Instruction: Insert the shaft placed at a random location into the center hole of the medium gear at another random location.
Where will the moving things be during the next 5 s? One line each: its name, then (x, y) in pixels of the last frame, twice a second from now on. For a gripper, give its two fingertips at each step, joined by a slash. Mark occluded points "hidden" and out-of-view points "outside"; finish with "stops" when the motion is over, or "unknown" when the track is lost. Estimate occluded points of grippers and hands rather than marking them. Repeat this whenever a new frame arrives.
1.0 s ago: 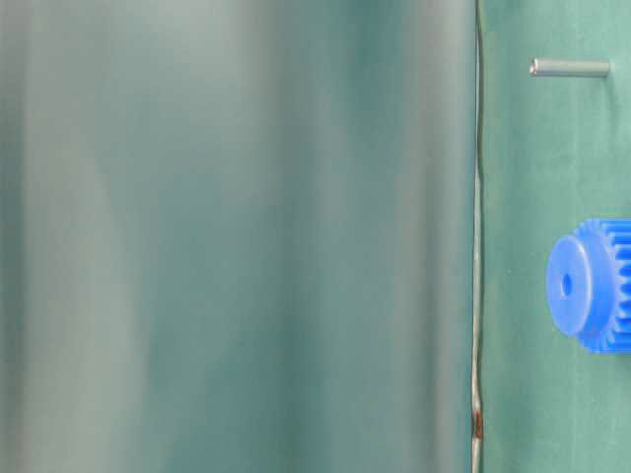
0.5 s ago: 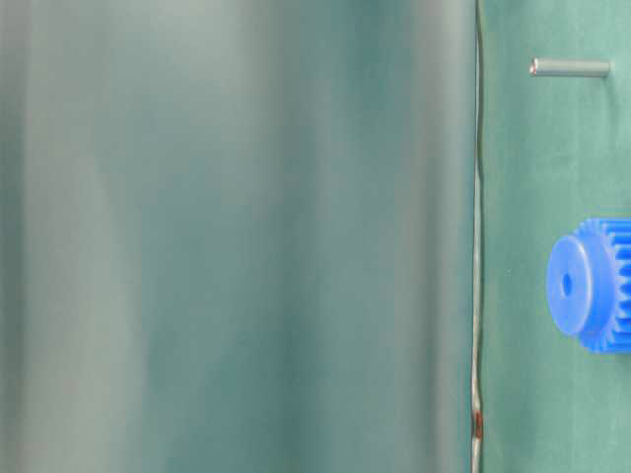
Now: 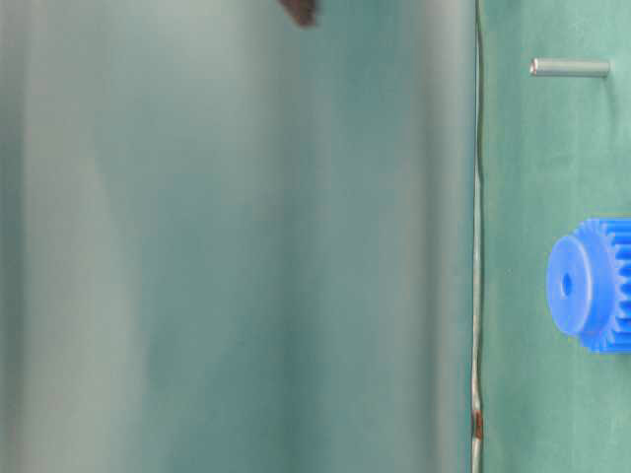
silver metal shaft: (571, 67) (571, 67) (571, 67) (571, 67) (558, 69) (497, 79) (467, 89) (464, 160) (459, 273) (463, 288) (523, 284)
black robot gripper: (312, 24)/(301, 24) (459, 67)/(437, 65) (528, 86)/(499, 81) (532, 84)/(516, 80) (523, 85)/(517, 81) (462, 93)/(457, 89) (432, 104)/(428, 100) (429, 177)/(424, 172) (420, 290)/(416, 284) (424, 305)/(419, 299) (484, 304)/(479, 298)

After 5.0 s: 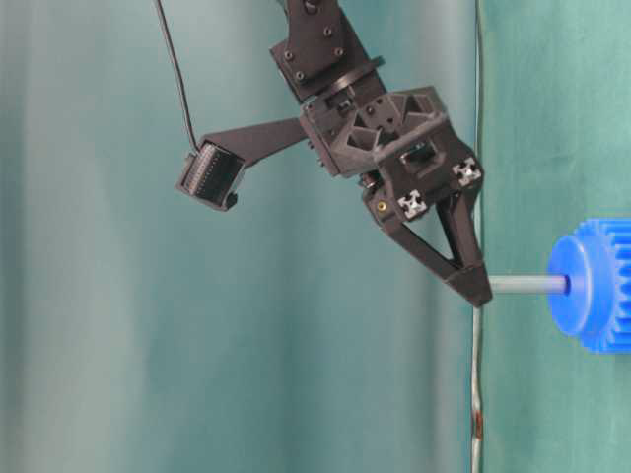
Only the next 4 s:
silver metal shaft: (523, 284) (512, 288) (511, 288) (524, 285) (556, 285) (584, 285) (596, 285) stops
black robot gripper: (484, 304)/(479, 298) (473, 307)/(468, 301) (472, 308)/(467, 302) (486, 305)/(481, 299) (519, 305)/(513, 299) (547, 305)/(541, 299) (561, 305)/(555, 300) (565, 307)/(547, 296) (518, 308)/(497, 295)

